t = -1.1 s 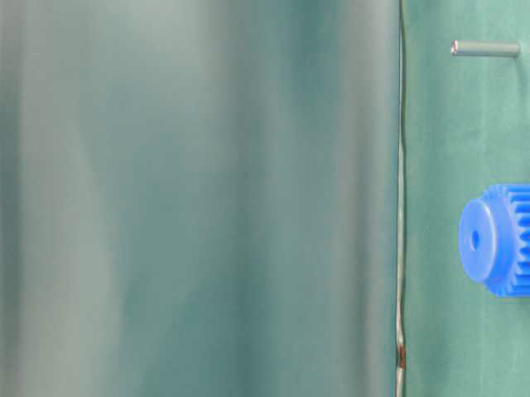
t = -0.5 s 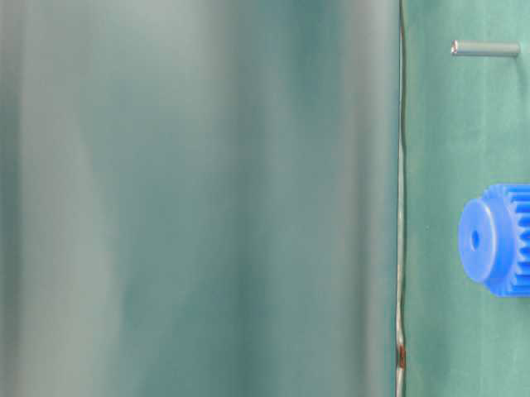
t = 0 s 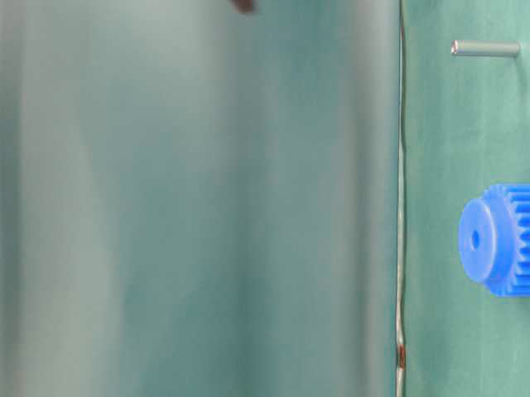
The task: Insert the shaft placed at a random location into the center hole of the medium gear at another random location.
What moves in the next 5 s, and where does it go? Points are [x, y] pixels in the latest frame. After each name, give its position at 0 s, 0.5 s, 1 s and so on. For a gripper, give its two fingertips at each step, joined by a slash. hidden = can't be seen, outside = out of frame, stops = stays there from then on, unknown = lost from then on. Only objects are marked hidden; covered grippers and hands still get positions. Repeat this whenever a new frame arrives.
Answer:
silver metal shaft: [485, 49] [485, 49] [485, 49] [485, 49] [486, 50] [448, 57] [410, 65] [404, 129] [407, 211] [416, 237] [441, 238]
black robot gripper: [248, 11]/[240, 3] [406, 41]/[384, 46] [474, 52]/[444, 51] [470, 53]/[460, 52] [467, 54]/[462, 52] [429, 61]/[424, 59] [390, 68]/[386, 65] [382, 133]/[378, 130] [384, 215]/[380, 212] [393, 241]/[388, 236] [422, 242]/[417, 238]

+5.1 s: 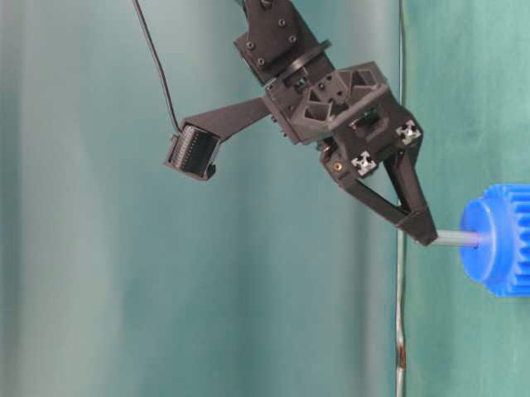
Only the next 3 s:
silver metal shaft: [448, 237] [469, 240] [492, 247] [493, 248] stops
black robot gripper: [430, 241]/[425, 237] [449, 245]/[445, 240] [471, 254]/[466, 248] [474, 256]/[466, 249] [487, 261]/[464, 246] [444, 259]/[422, 244] [418, 257]/[396, 242]

